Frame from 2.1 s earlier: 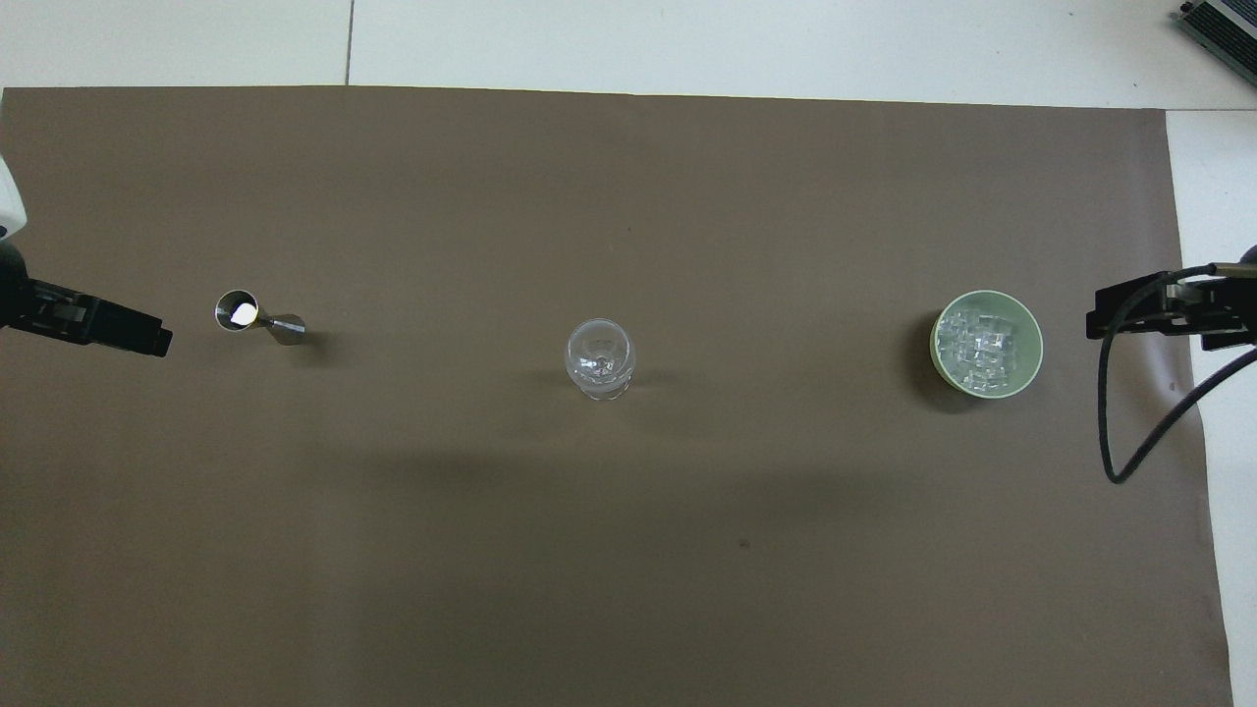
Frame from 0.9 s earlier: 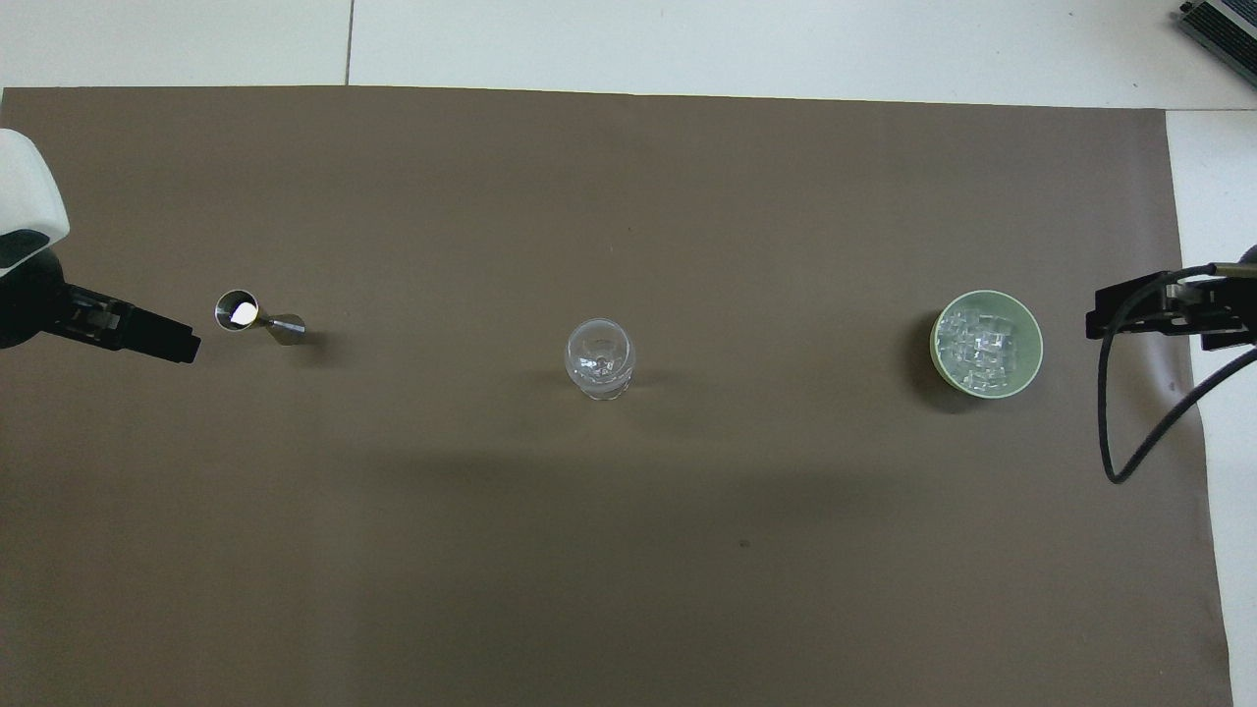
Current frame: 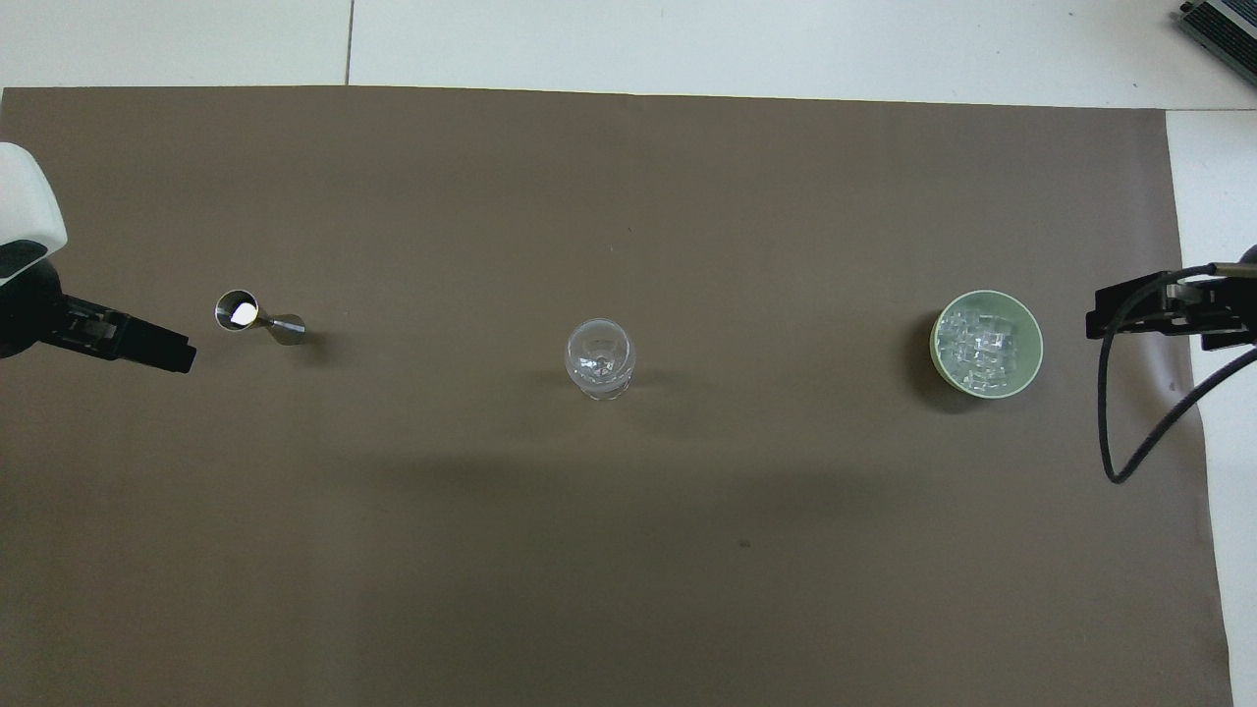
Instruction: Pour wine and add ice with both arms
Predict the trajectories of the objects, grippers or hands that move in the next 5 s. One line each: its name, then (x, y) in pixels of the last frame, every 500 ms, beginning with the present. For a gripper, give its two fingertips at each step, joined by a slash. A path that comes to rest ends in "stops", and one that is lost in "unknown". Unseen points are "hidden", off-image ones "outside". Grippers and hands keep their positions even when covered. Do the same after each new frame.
robot's left gripper: (184, 358)/(87, 334) (186, 375)/(90, 352) (176, 383)/(82, 365) (218, 394)/(135, 378) (224, 366)/(157, 377) (190, 332)/(135, 380) (177, 305)/(154, 379) (215, 298)/(205, 372) (217, 288)/(221, 358) (243, 297)/(253, 361) (259, 295)/(269, 360)

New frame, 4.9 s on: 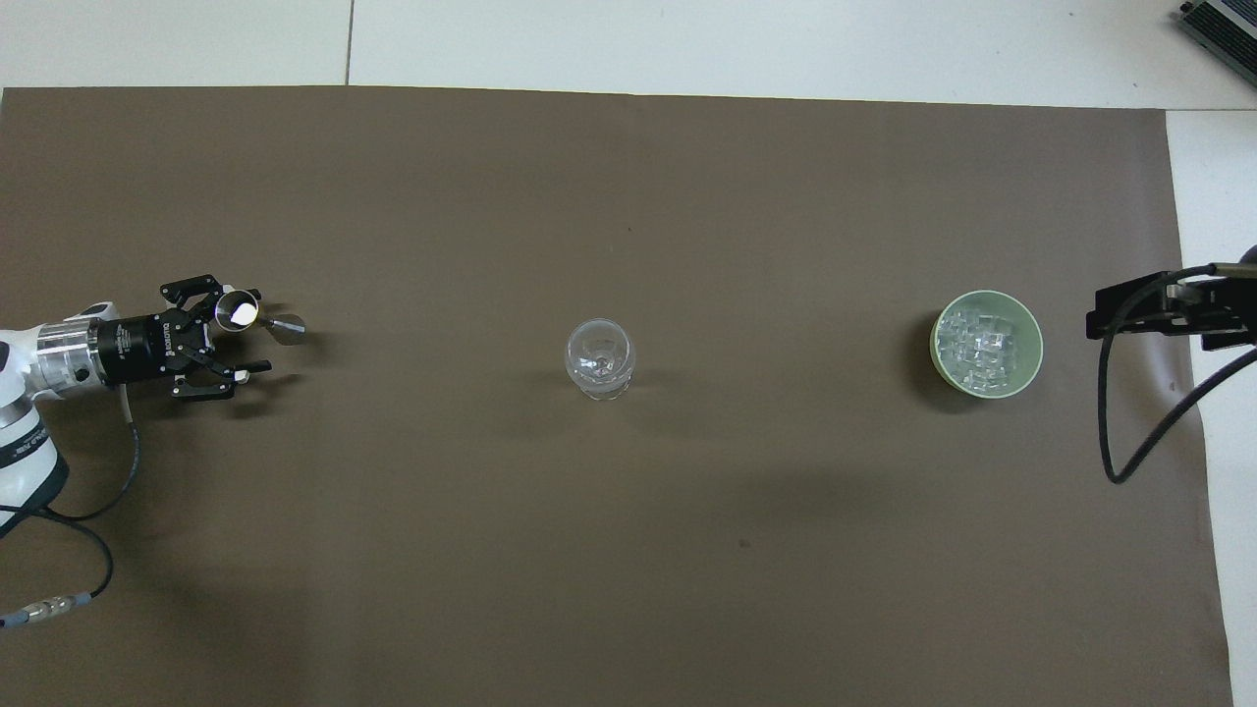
steel jigger: (257, 318) (257, 318) (259, 323) (258, 324) (274, 309) (341, 308) (398, 303) (444, 297) (498, 309) (520, 323) (527, 322)
robot's left gripper: (258, 296)/(267, 360) (260, 293)/(270, 358) (272, 305)/(279, 345) (277, 317)/(279, 332) (285, 302)/(288, 318) (358, 299)/(360, 317) (413, 297)/(414, 316) (455, 293)/(457, 312) (508, 296)/(510, 316) (512, 314)/(512, 333) (523, 312)/(524, 332)

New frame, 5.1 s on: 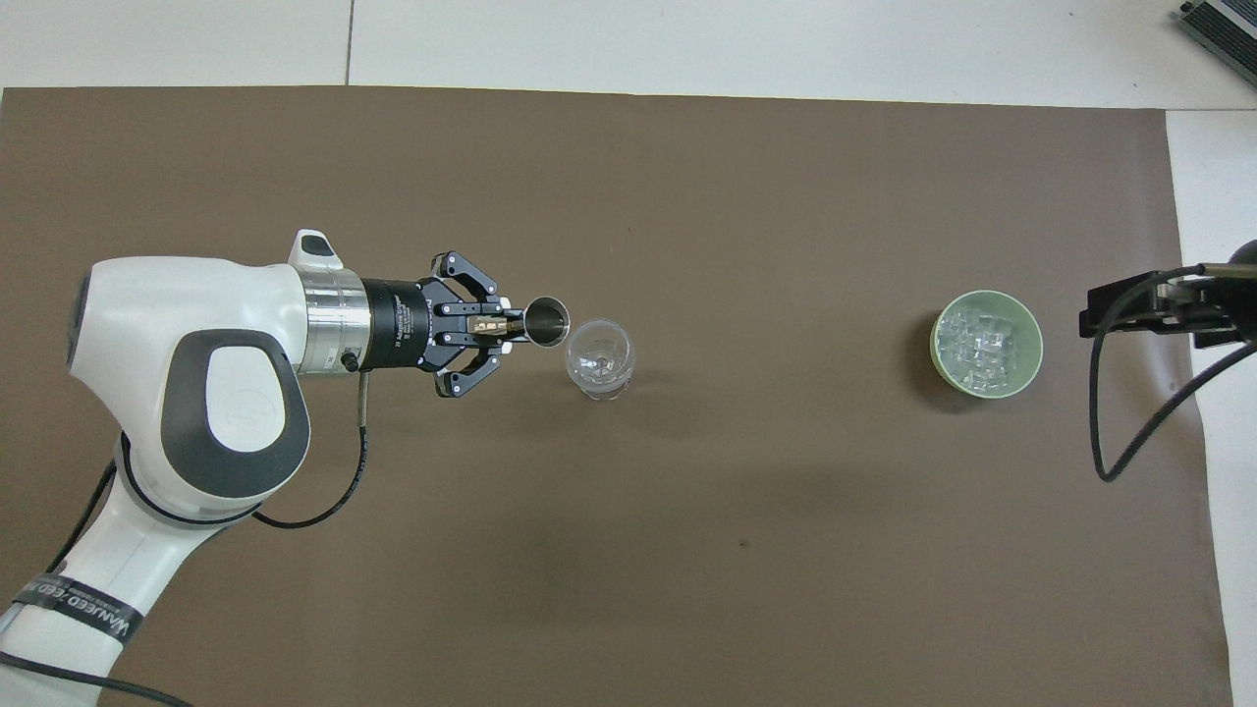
steel jigger: (528, 322) (534, 320) (548, 315) (547, 324) (565, 332) (558, 332) (560, 335) (565, 336) (554, 323) (526, 298) (534, 295)
robot's left gripper: (524, 312)/(525, 332) (529, 307)/(529, 327) (538, 300)/(538, 320) (537, 306)/(535, 326) (550, 311)/(546, 330) (544, 308)/(539, 326) (558, 319)/(551, 337) (546, 303)/(538, 321) (527, 287)/(518, 304) (509, 265)/(499, 283) (517, 264)/(507, 282)

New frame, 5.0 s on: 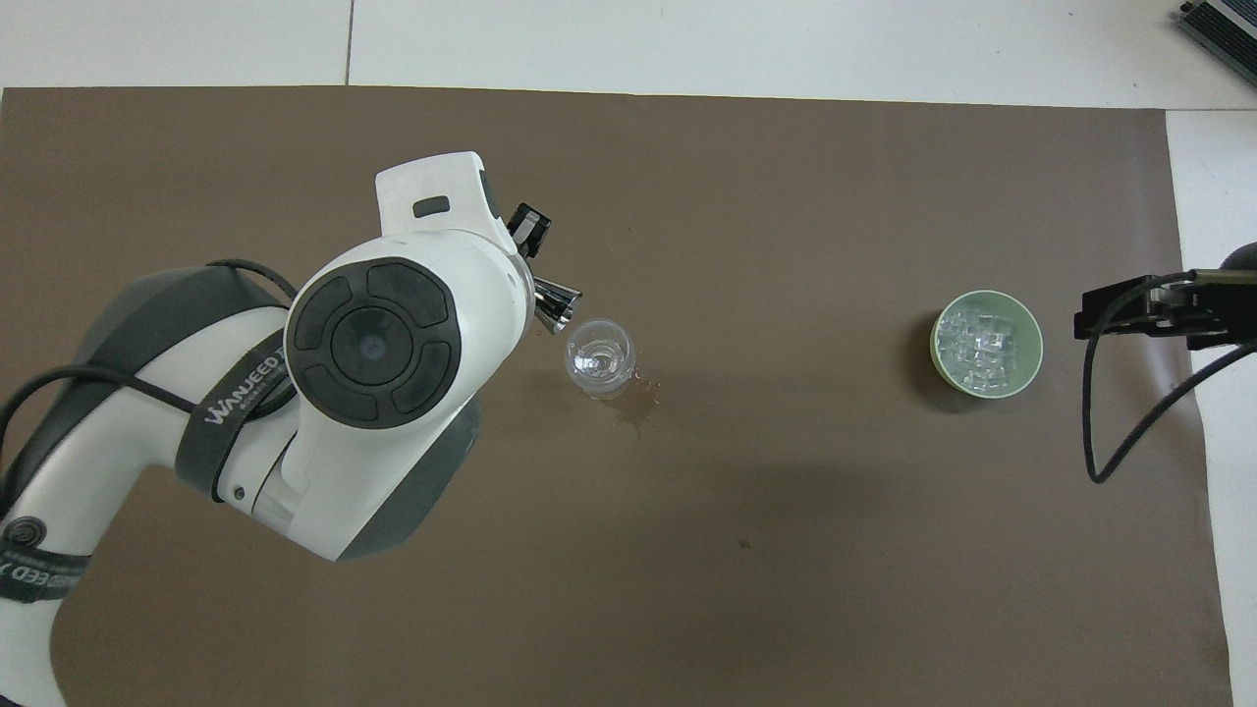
steel jigger: (534, 295) (542, 306) (421, 293) (346, 309) (310, 314) (266, 297) (239, 293) (234, 301) (231, 308) stops
clear ice cube: (980, 357) (980, 357) (980, 357) (980, 357) (980, 357) (980, 357) (980, 357) (980, 357) (983, 353) (991, 334) (990, 318)
robot's left gripper: (517, 264)/(507, 282) (502, 279)/(497, 298) (407, 279)/(406, 299) (340, 296)/(340, 314) (310, 292)/(312, 311) (276, 288)/(280, 305) (261, 284)/(266, 301) (254, 294)/(258, 309) (245, 295)/(250, 311) (198, 285)/(212, 354) (191, 295)/(176, 373)
robot's right gripper: (1182, 329)/(1077, 321) (1122, 332)/(1030, 342) (1068, 300)/(986, 321) (1032, 309)/(960, 329) (1016, 325)/(965, 337) (1013, 340)/(967, 351) (1010, 343)/(968, 353) (1006, 347)/(981, 352) (1002, 345)/(982, 349) (1023, 323)/(1002, 326) (988, 318)/(964, 319)

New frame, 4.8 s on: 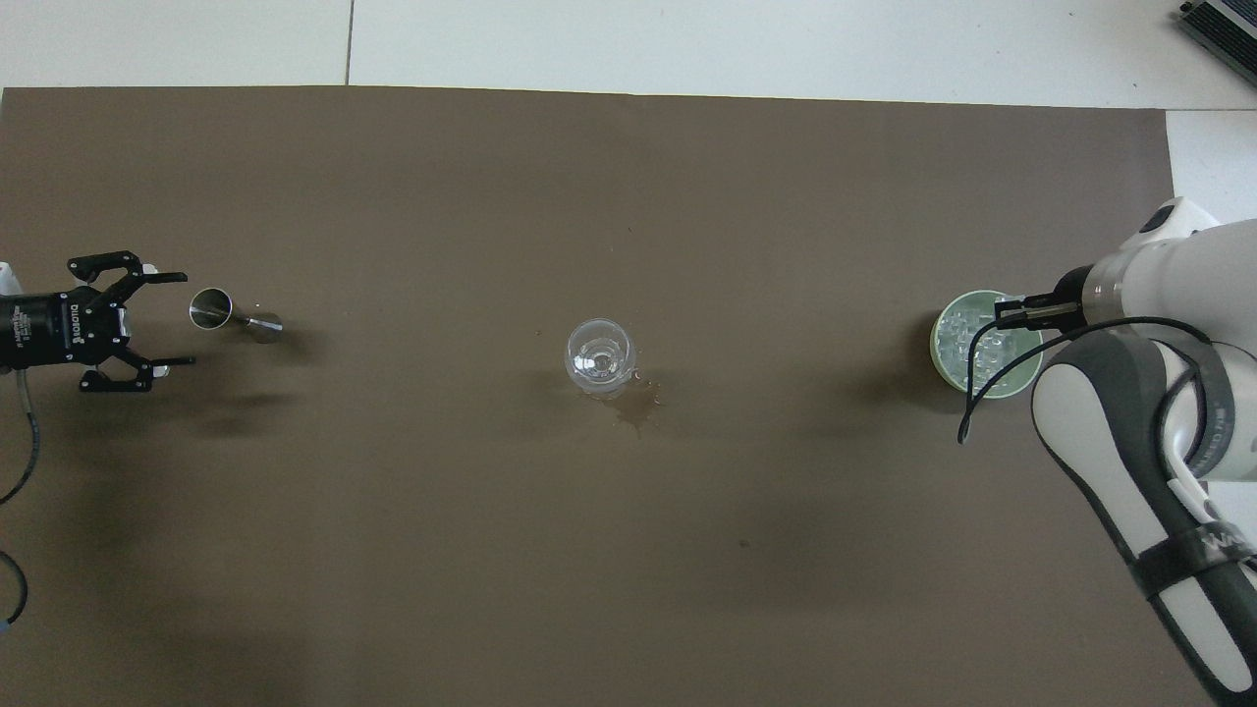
clear ice cube: (994, 318) (977, 316) (808, 319) (654, 324) (577, 346) (577, 355) (575, 356) (580, 358) (601, 359) stops
robot's left gripper: (183, 289)/(180, 367) (198, 320)/(132, 379) (259, 318)/(160, 322) (222, 322)/(111, 324) (173, 330)/(63, 341) (172, 333)/(62, 344) (174, 334)/(65, 345) (138, 331)/(28, 347) stops
robot's right gripper: (1005, 314)/(982, 316) (929, 324)/(903, 322) (769, 328)/(745, 321) (666, 327)/(643, 317) (615, 352)/(592, 343) (614, 360)/(591, 351) (613, 361)/(590, 353) (617, 366)/(581, 353) (649, 365)/(574, 337) (807, 306)/(729, 275) (931, 313)/(842, 281)

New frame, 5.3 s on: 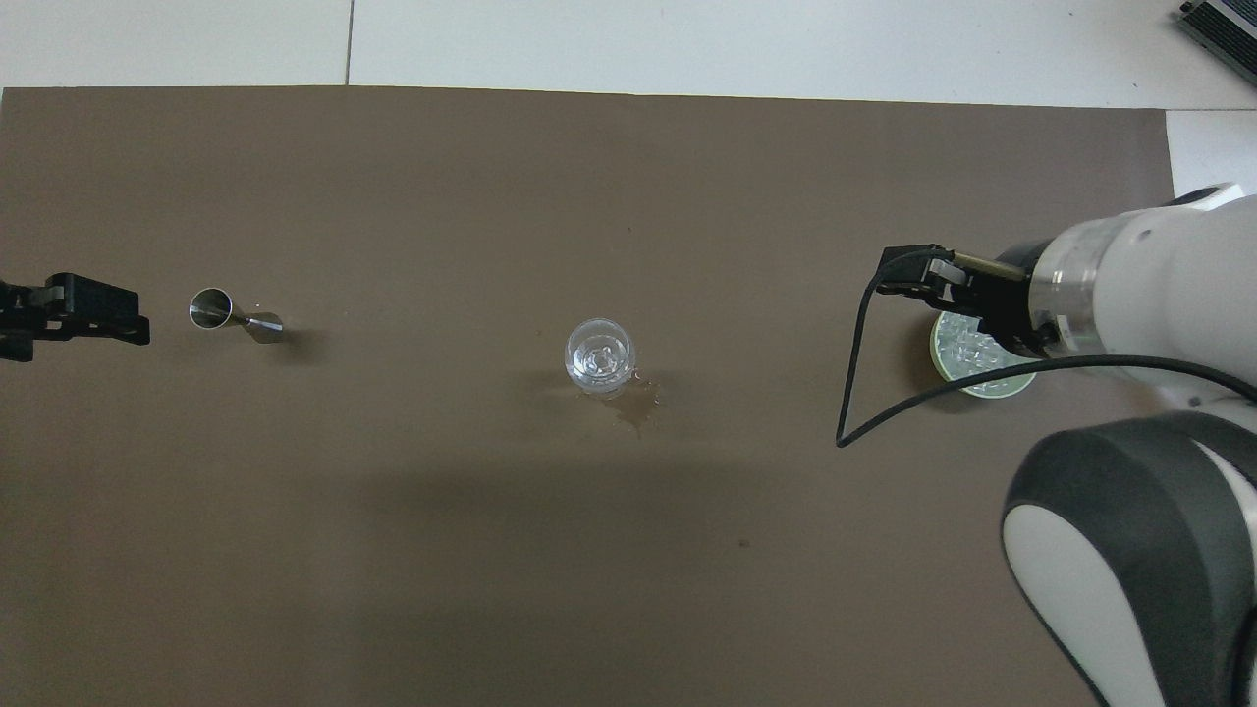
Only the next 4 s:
robot's right gripper: (977, 317)/(885, 282) (1164, 350)/(1060, 323) (1200, 370)/(1092, 349) (1227, 387)/(1114, 374) (1248, 384)/(1132, 371) (1245, 380)/(1129, 368) (1229, 382)/(1117, 370) stops

